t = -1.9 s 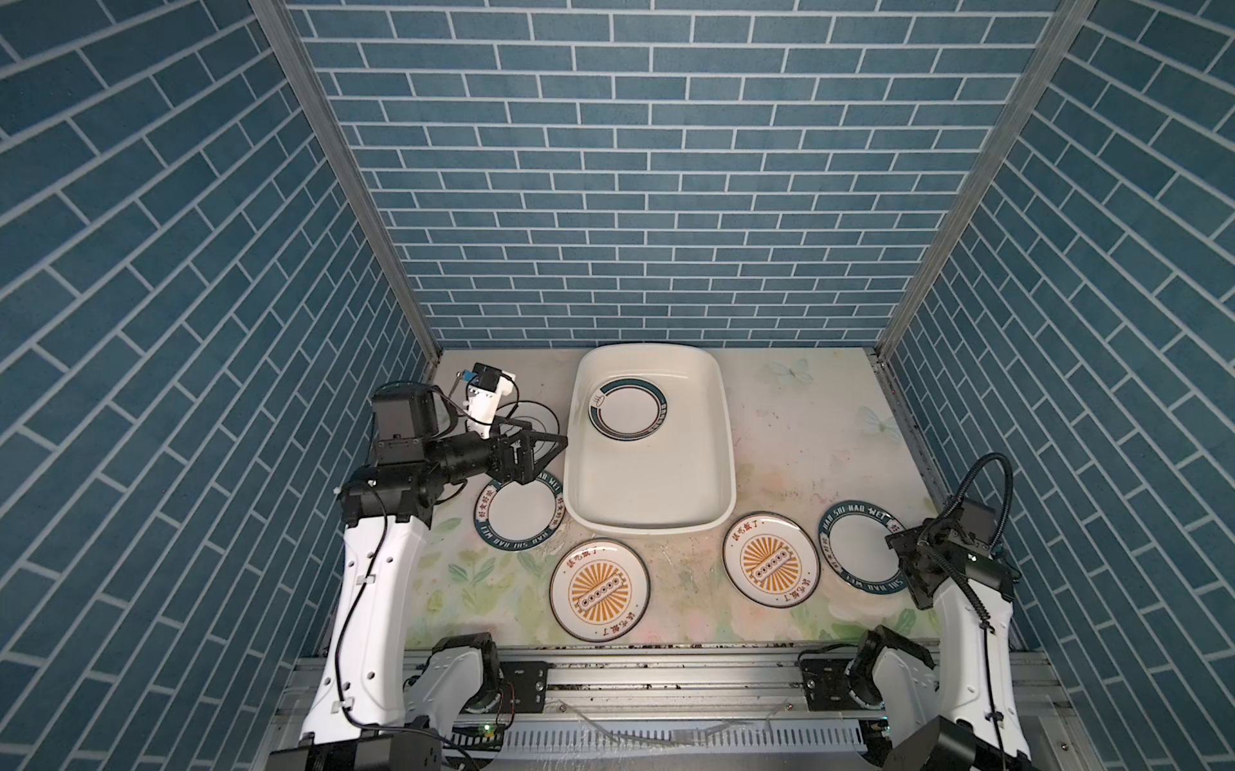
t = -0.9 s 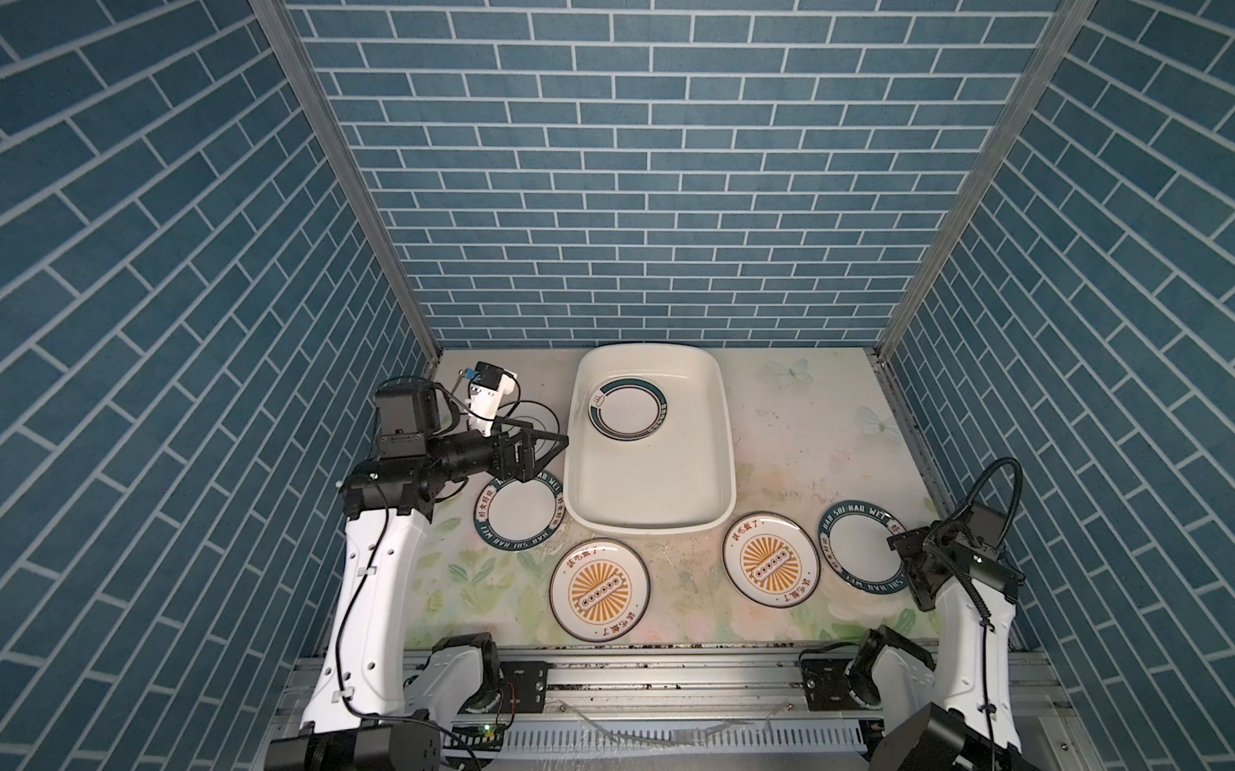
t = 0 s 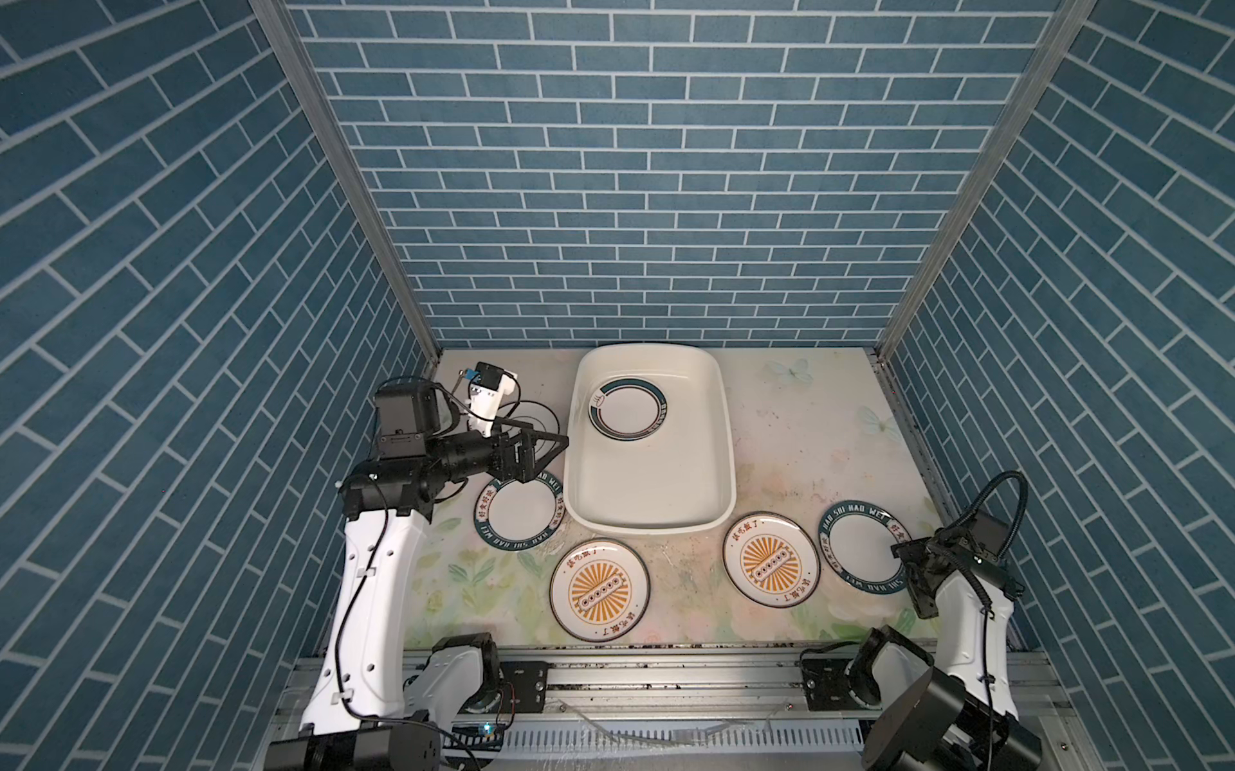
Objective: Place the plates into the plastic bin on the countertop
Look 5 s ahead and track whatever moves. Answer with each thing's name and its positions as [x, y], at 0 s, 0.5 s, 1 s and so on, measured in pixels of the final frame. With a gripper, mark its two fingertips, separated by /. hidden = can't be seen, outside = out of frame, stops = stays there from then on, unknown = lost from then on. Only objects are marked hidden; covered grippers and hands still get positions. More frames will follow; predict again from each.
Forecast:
green-rimmed lettered plate: [866, 545] [866, 545] [863, 541] [858, 529] [853, 525] [851, 522] [848, 517] [845, 512] stops
robot's right gripper: [902, 557]/[919, 596] [895, 554]/[908, 594] [887, 545]/[897, 581] [880, 537]/[888, 567] [874, 539]/[880, 565] [871, 545]/[874, 561] [870, 544]/[872, 556] [871, 540]/[873, 548] stops

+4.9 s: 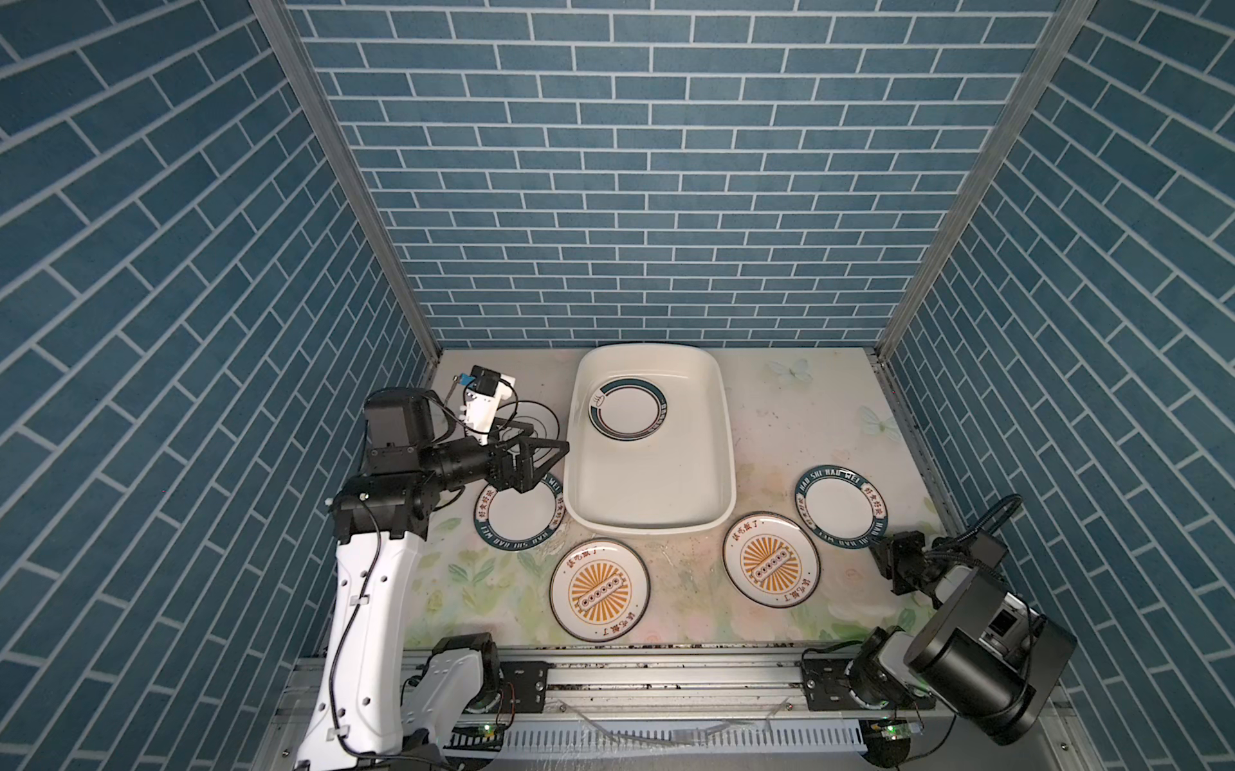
green-rimmed lettered plate: [841, 505] [840, 502] [843, 493] [843, 492] [849, 486] [846, 466] [832, 430] [800, 390] [733, 374] [667, 369] [637, 384]
robot's right gripper: [870, 537]/[871, 545] [868, 529]/[868, 536] [866, 527]/[866, 529] [867, 524]/[867, 525] [871, 521]/[871, 522] [873, 499]/[873, 500] [865, 460]/[865, 462] [837, 414]/[837, 415] [769, 390]/[770, 390] [704, 379]/[704, 379] [673, 389]/[673, 389]

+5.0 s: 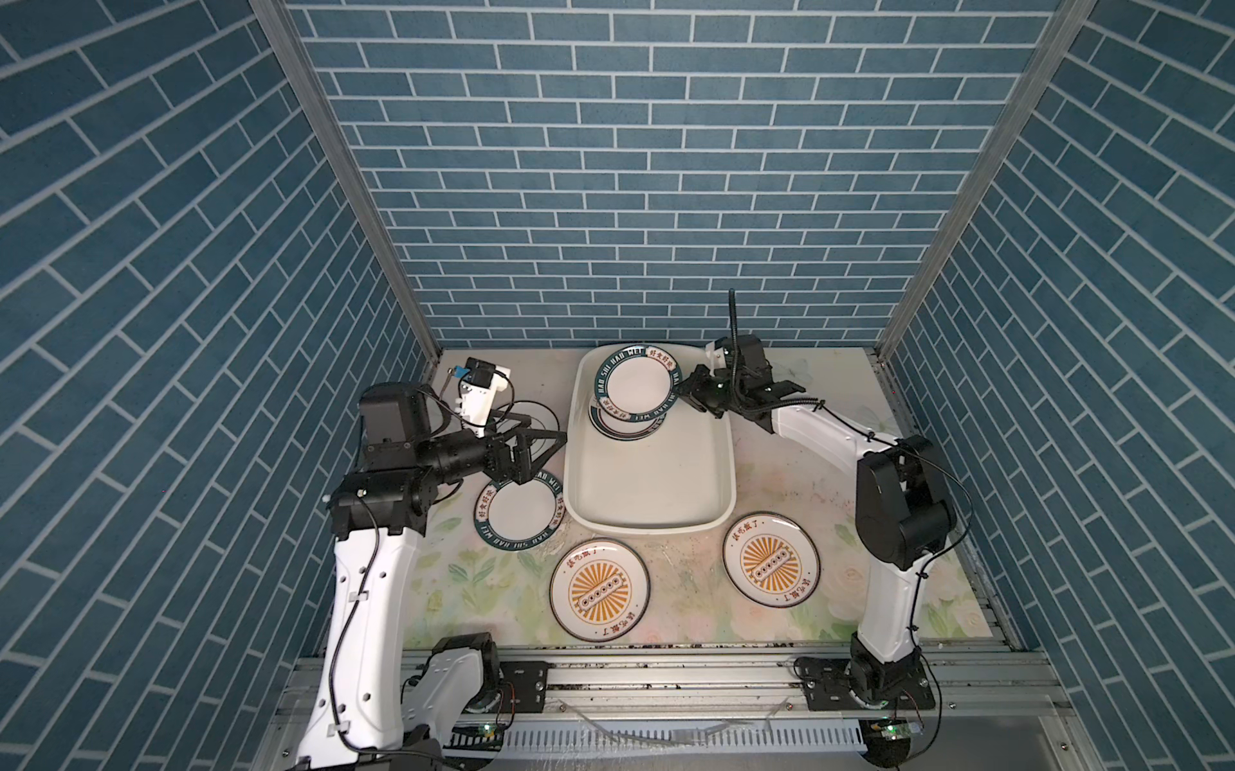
robot's right gripper: [674, 388]/[674, 389] [666, 395]/[666, 396] [661, 400]/[662, 401] [659, 406]/[660, 407] stops

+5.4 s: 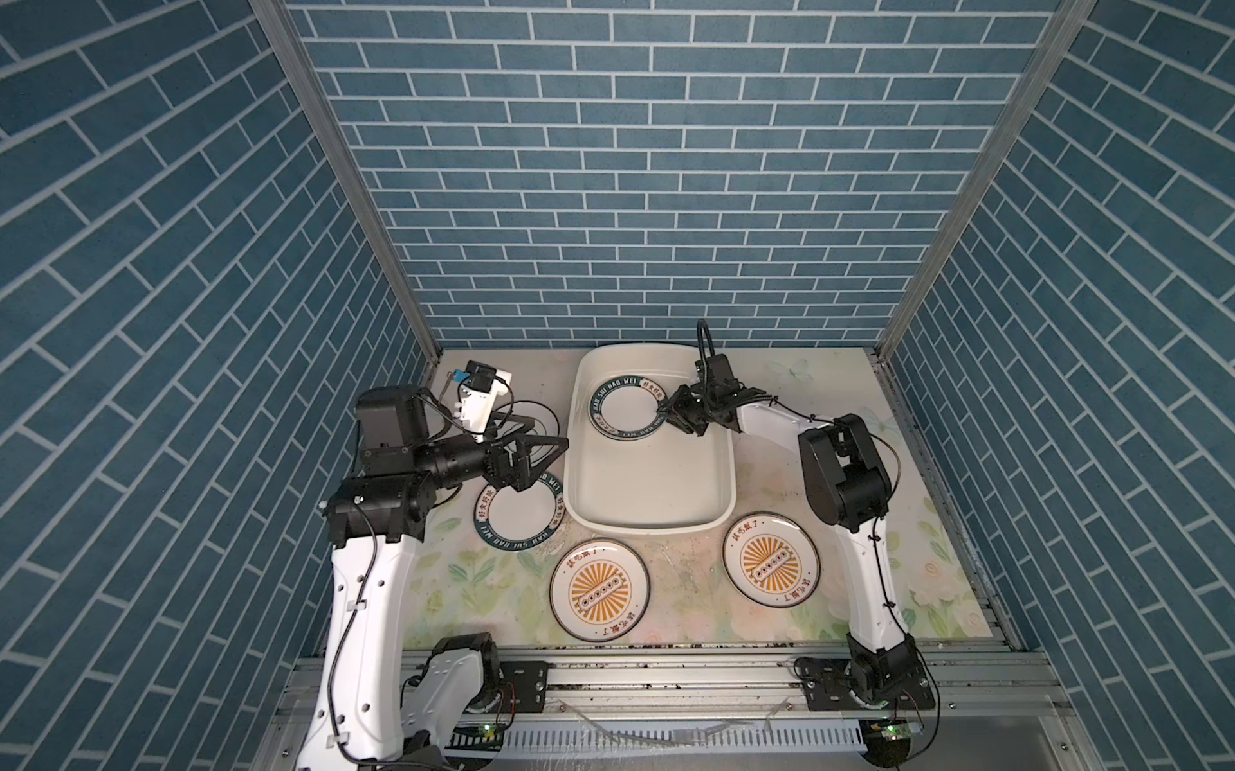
robot's right gripper: [657, 410]/[665, 418] [658, 410]/[667, 417] [701, 368]/[712, 374] [781, 465]/[801, 475] [807, 524]/[830, 541] [815, 563]/[837, 582] [802, 585]/[824, 605] [798, 594]/[819, 615] [795, 583]/[811, 603] [794, 576]/[807, 593] [795, 574]/[806, 589]

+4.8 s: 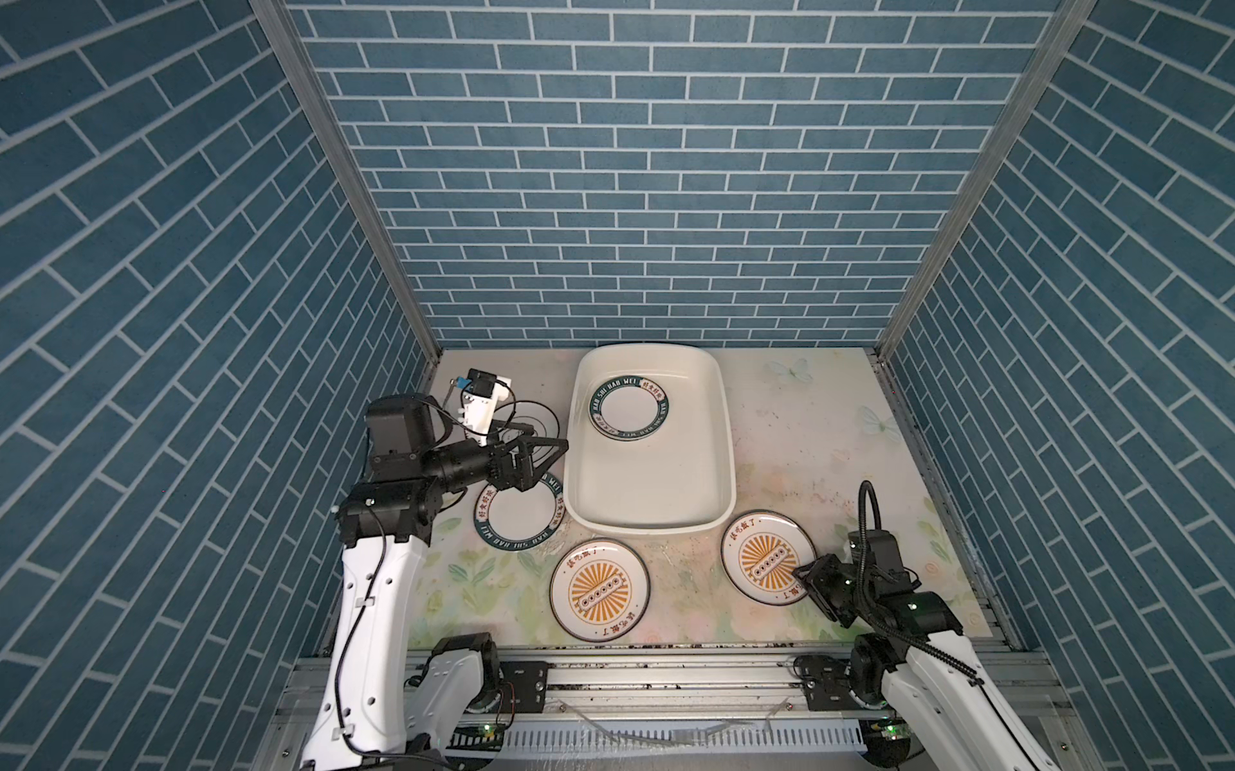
orange sunburst plate: [770, 557] [764, 553] [764, 552] [762, 549] [759, 547] [757, 542] [759, 535] [761, 535] [767, 538] [777, 530] [792, 517]
robot's right gripper: [795, 574]/[806, 590] [793, 570]/[802, 583] [797, 569]/[804, 580] [798, 564]/[805, 575] [795, 557]/[800, 567] [796, 554]/[799, 559] [798, 550]/[799, 552] [801, 550]/[802, 551] [809, 552]/[810, 553] [820, 540]/[821, 542] [836, 527]/[837, 528]

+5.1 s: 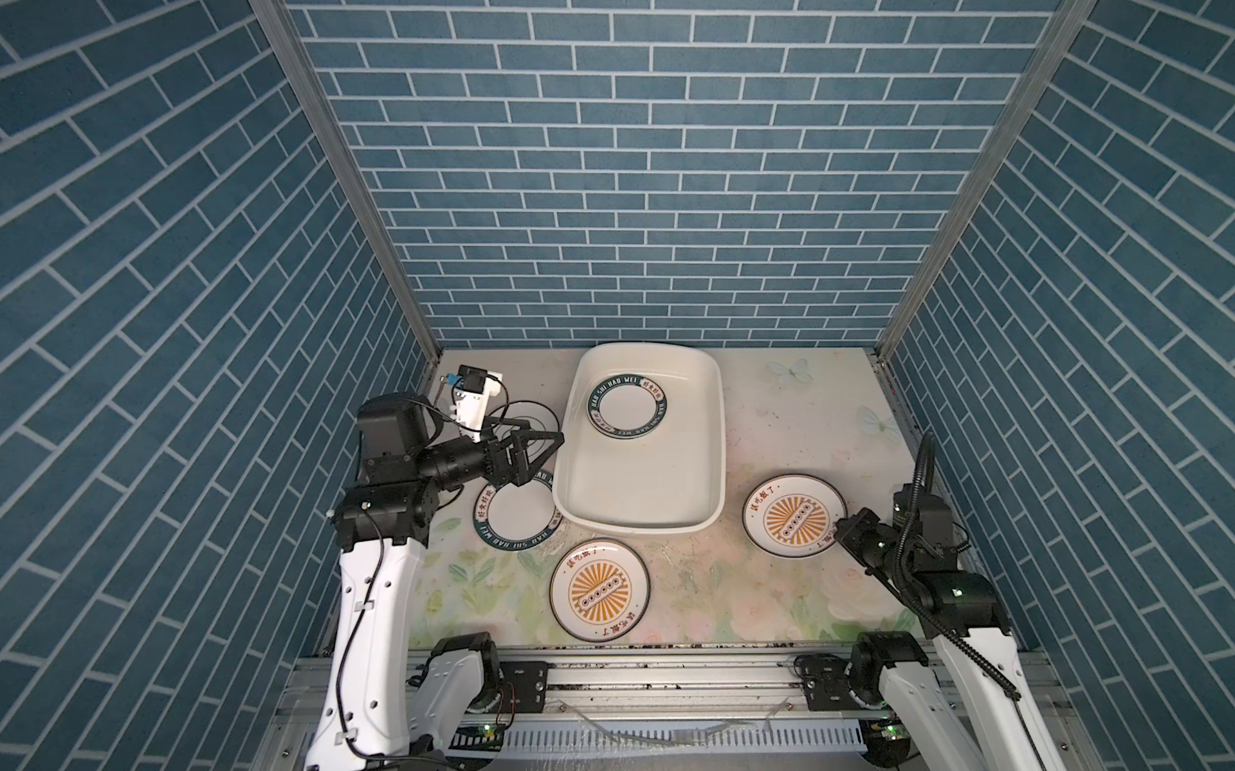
orange sunburst plate: [795, 515] [796, 489] [790, 465] [768, 439] [733, 423] [694, 431] [663, 448] [640, 461] [629, 467] stops
robot's right gripper: [840, 523]/[841, 524] [846, 495]/[847, 496] [837, 466]/[838, 467] [818, 438]/[819, 439] [775, 415]/[776, 416] [727, 422]/[728, 422] [693, 439]/[694, 440] [676, 449]/[677, 450] [666, 455]/[667, 456] stops

